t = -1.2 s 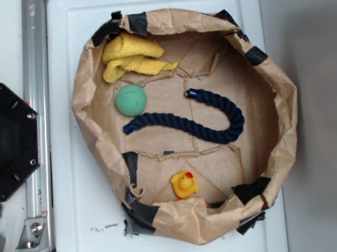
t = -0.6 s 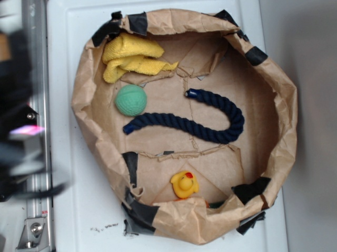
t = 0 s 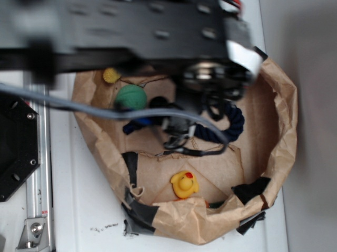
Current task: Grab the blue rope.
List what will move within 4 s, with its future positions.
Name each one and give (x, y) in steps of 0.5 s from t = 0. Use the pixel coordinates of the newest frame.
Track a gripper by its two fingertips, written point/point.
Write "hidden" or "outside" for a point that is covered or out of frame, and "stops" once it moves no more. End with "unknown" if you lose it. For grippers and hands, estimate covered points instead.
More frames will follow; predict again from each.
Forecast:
dark blue rope: (196, 122) (196, 122) (196, 122) (197, 121) (196, 122) (188, 129) (189, 131) (192, 127) (194, 125)
green ball: (131, 100) (131, 100) (131, 100) (125, 105) (119, 110) (120, 107) (129, 102) (132, 101) (134, 100)
black robot gripper: (182, 89)/(203, 94) (205, 93)/(223, 85) (204, 101)/(221, 88) (208, 106)/(224, 91) (212, 109)/(226, 95) (209, 114)/(217, 103) (214, 117)/(221, 106) (216, 112)/(224, 101) (218, 109)/(225, 99)

